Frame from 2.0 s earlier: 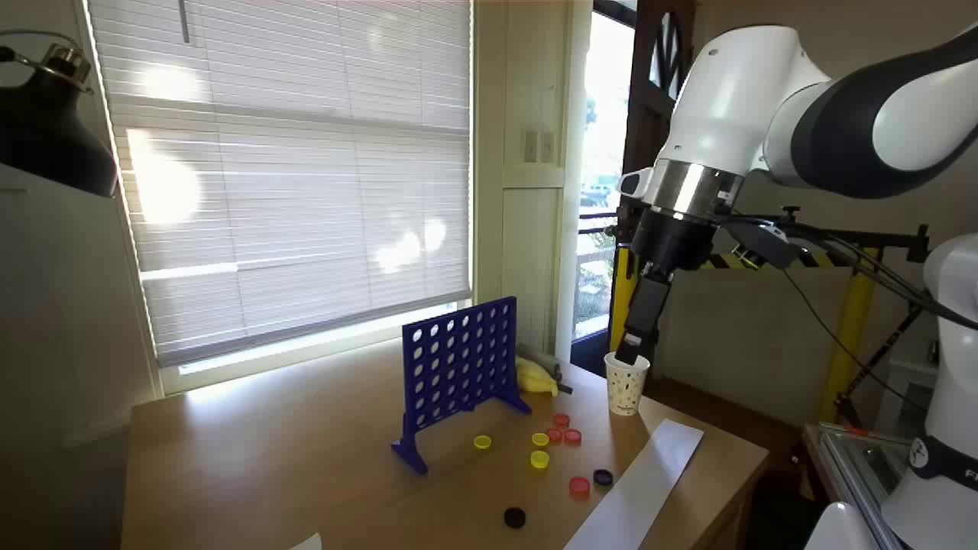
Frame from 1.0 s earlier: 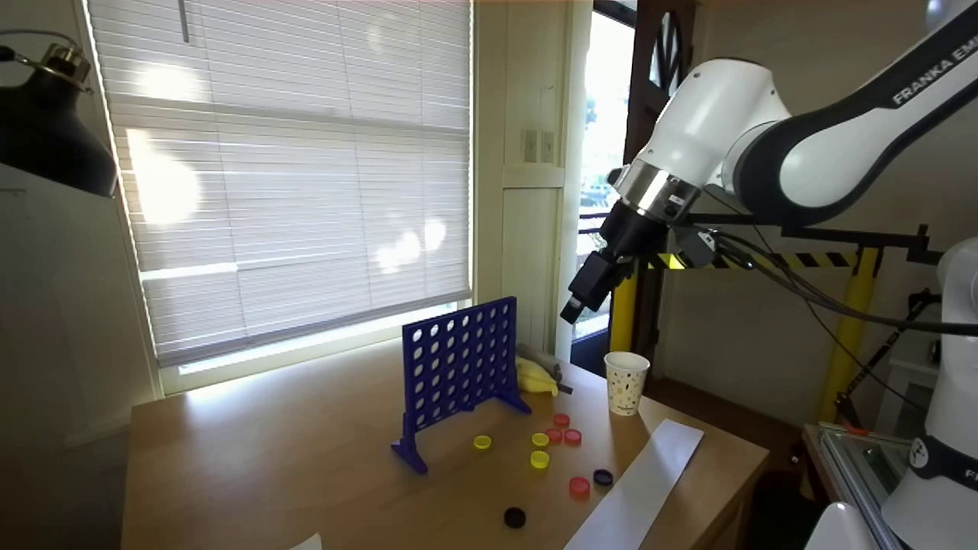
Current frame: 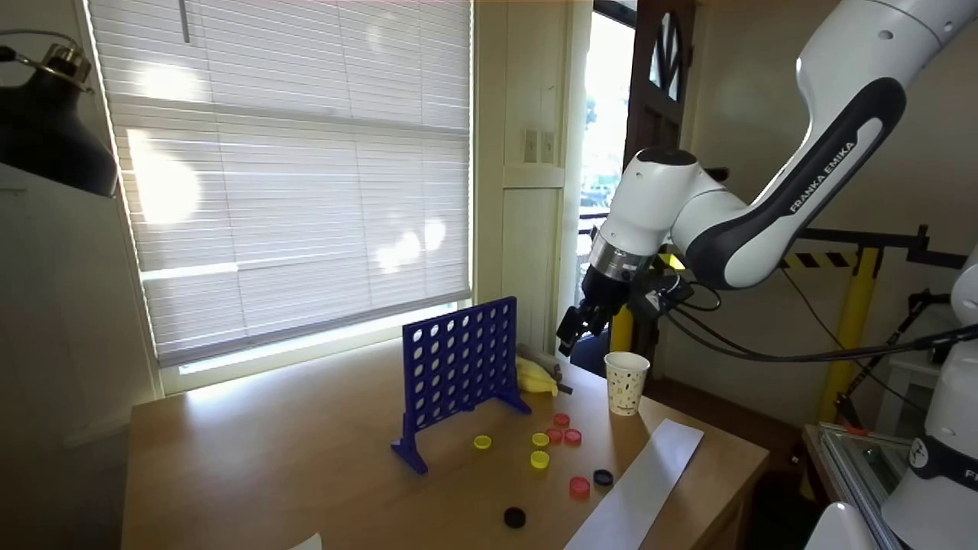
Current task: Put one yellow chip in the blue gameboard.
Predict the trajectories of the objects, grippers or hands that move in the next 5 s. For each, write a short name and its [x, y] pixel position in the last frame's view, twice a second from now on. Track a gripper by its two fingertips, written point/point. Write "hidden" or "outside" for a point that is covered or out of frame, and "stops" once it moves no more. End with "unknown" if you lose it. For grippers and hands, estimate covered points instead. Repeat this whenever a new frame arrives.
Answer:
gripper: [592, 334]/[564, 352] [595, 348]/[568, 369] [595, 350]/[568, 371] [600, 376]/[575, 398] [590, 391]/[565, 409] [574, 401]/[551, 420] [553, 415]/[536, 438] [540, 418]/[525, 443] [537, 419]/[523, 445] [540, 419]/[527, 446] [538, 427]/[528, 446]

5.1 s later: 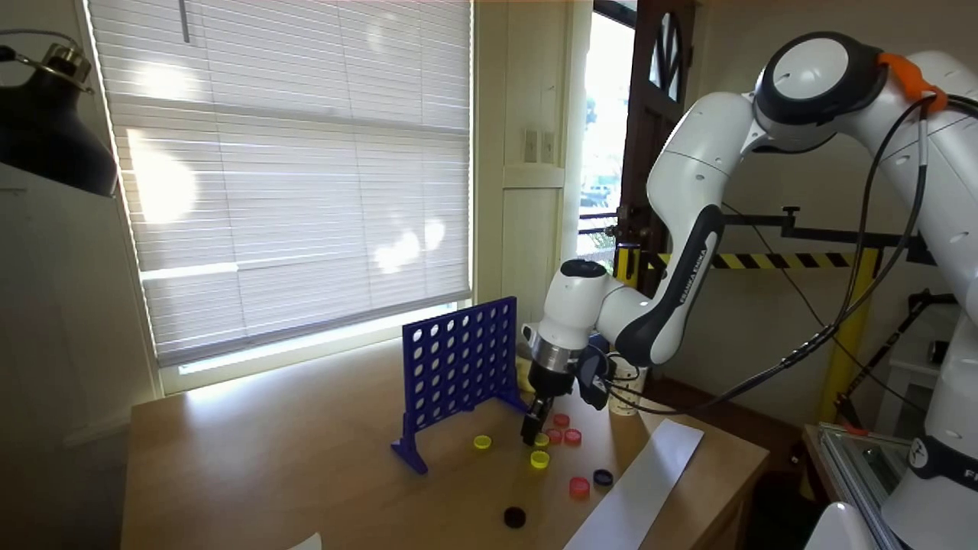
gripper: [536, 428]/[528, 444] [533, 428]/[528, 438] [541, 415]/[529, 439] [541, 418]/[529, 443] [543, 417]/[531, 446] [545, 416]/[533, 446] [547, 419]/[537, 447] [547, 424]/[542, 436] [546, 427]/[545, 431] [544, 418]/[537, 436] [542, 410]/[530, 441]

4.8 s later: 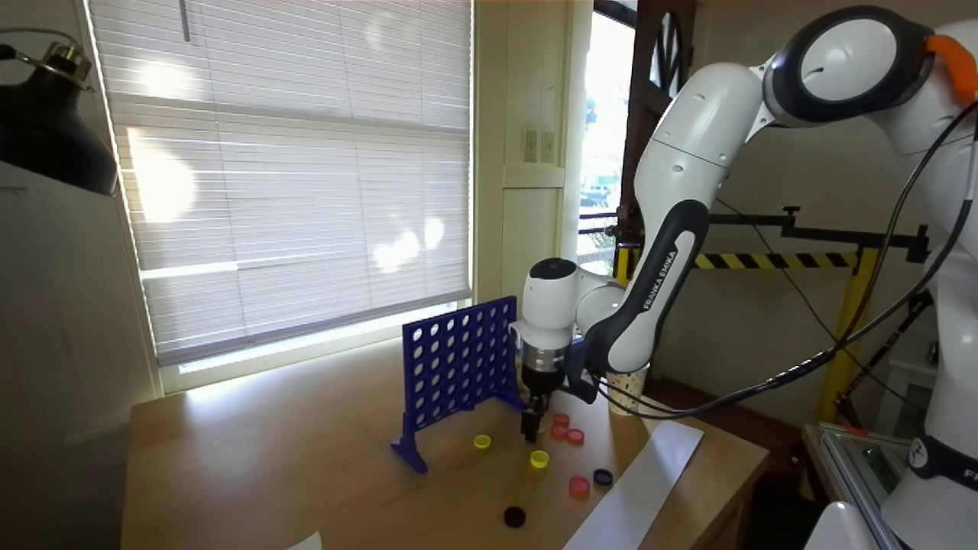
gripper: [542, 410]/[531, 439] [542, 412]/[529, 442] [544, 414]/[529, 441] [538, 417]/[527, 436] [537, 418]/[528, 434] [535, 420]/[529, 430] [534, 420]/[528, 429] [532, 421]/[527, 431] [539, 423]/[534, 434] [541, 432]/[537, 443] [541, 434]/[538, 446]

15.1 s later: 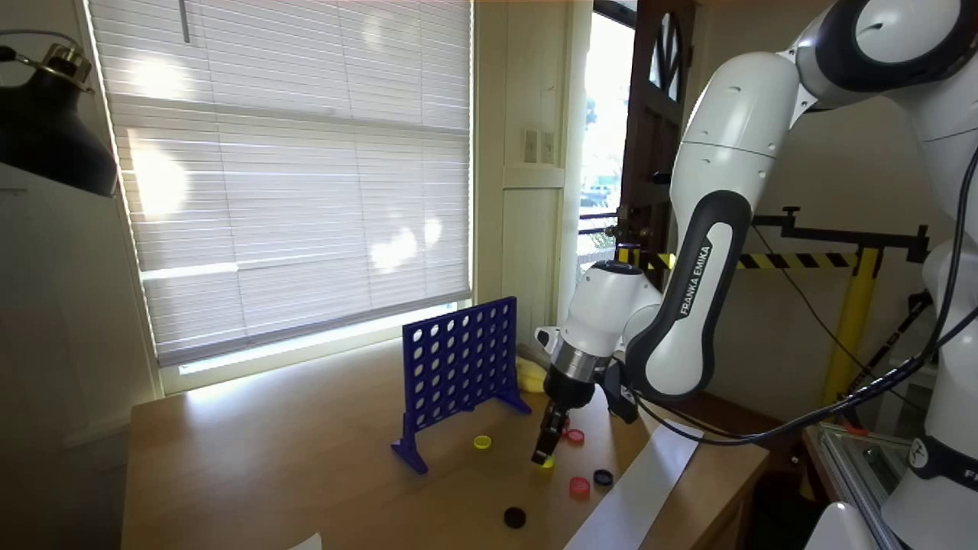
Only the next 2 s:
gripper: [542, 442]/[537, 461] [543, 429]/[534, 460] [538, 411]/[526, 439] [553, 389]/[536, 413] [566, 388]/[546, 412]

